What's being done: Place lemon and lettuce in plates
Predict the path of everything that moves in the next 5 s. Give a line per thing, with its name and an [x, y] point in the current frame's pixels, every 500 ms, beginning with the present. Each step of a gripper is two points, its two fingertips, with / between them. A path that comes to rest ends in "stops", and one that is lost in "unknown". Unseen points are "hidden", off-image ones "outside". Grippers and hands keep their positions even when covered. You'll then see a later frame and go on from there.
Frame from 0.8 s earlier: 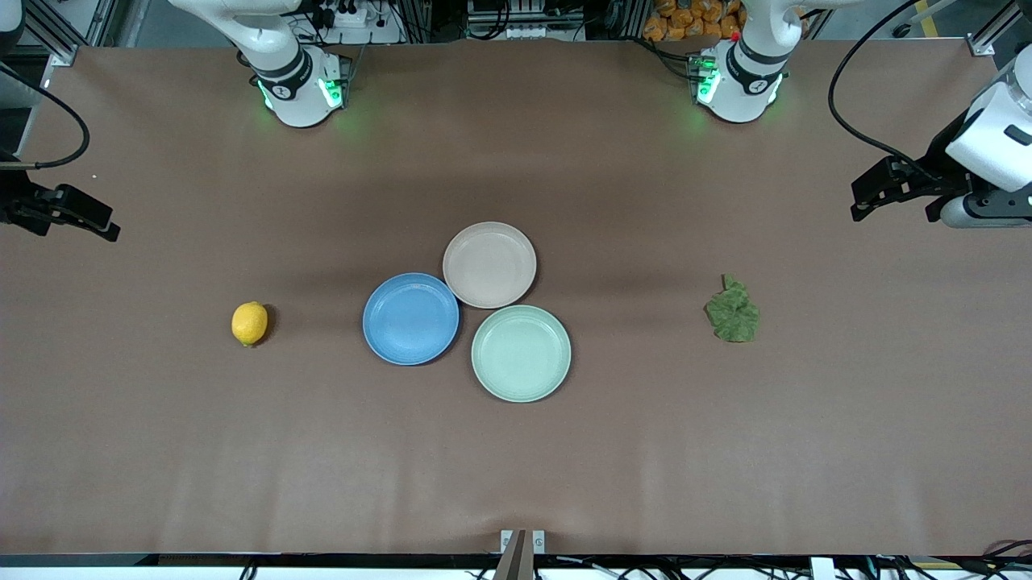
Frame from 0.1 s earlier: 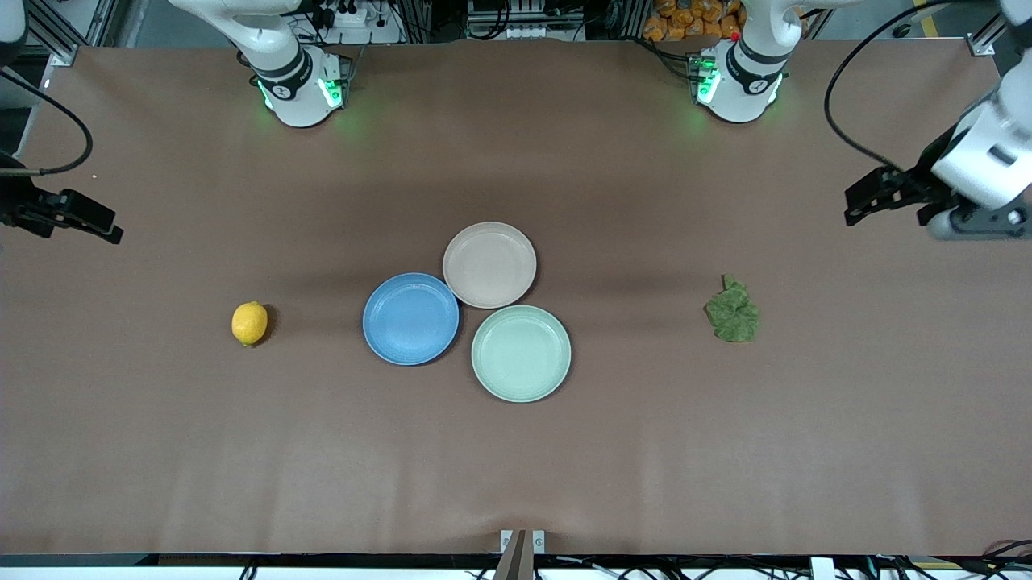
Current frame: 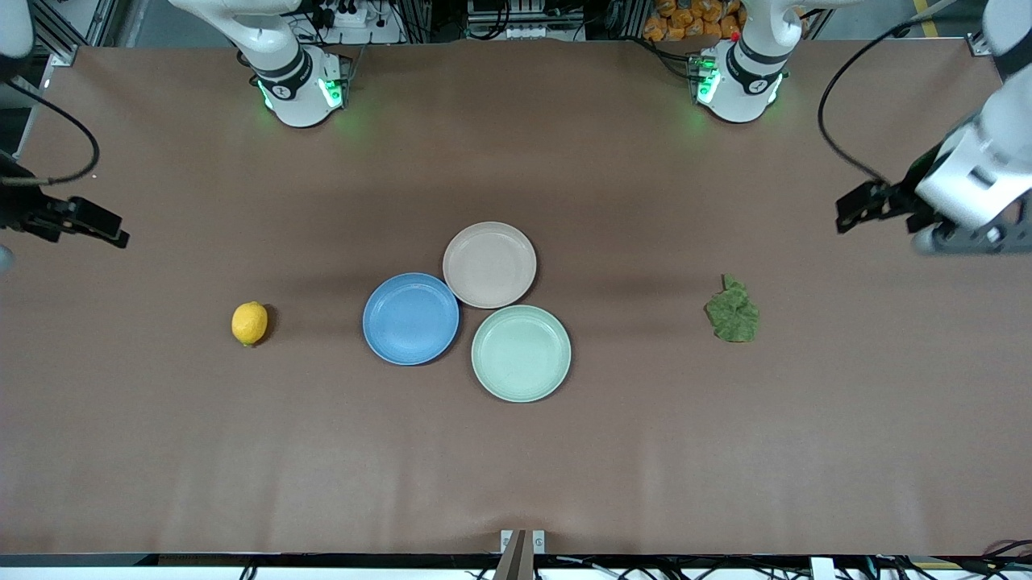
yellow lemon: [250, 324] [250, 324] [250, 324] [250, 324] [250, 324] [250, 324] [252, 327] [288, 330] [354, 332] [387, 331] [402, 326]
green lettuce leaf: [732, 311] [732, 311] [732, 311] [732, 311] [732, 311] [736, 311] [739, 306] [700, 291] [612, 268] [536, 260] [504, 260]
robot's left gripper: [841, 228]/[906, 227] [783, 287]/[835, 287] [742, 304]/[788, 305] [728, 305]/[771, 306] [720, 305]/[760, 306] [727, 306]/[748, 306] [742, 309]/[744, 309] [697, 290]/[699, 290] [601, 267]/[603, 266] [528, 255]/[529, 254] [497, 256]/[498, 255]
robot's right gripper: [61, 236]/[123, 241] [104, 279]/[158, 285] [157, 307]/[203, 313] [186, 308]/[226, 316] [222, 312]/[259, 319] [233, 311]/[263, 317] [236, 313]/[260, 318] [272, 321]/[297, 322] [349, 319]/[376, 320] [381, 320]/[407, 320] [386, 317]/[414, 318]

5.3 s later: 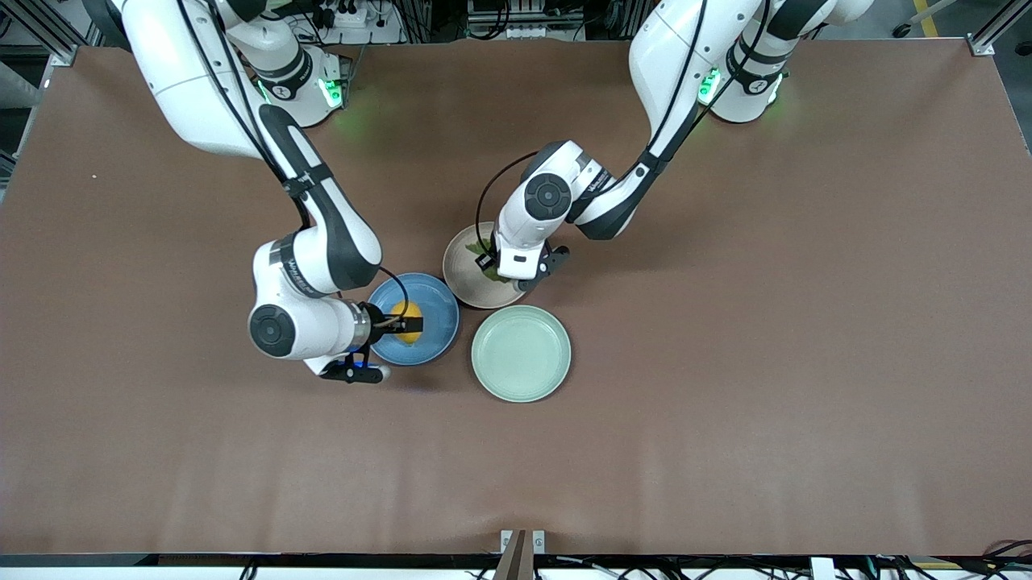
robot's left gripper: [489, 260]/[497, 254] [493, 285]/[530, 265] [541, 300]/[587, 282] [634, 308]/[688, 292] [726, 296]/[784, 286] [781, 250]/[844, 242] [832, 216]/[897, 208] [868, 206]/[935, 199] stops
robot's right gripper: [378, 320]/[418, 322] [297, 334]/[343, 337] [181, 314]/[238, 312] [92, 285]/[154, 282] [88, 260]/[151, 257] [79, 251]/[143, 250] [66, 246]/[130, 247] stops

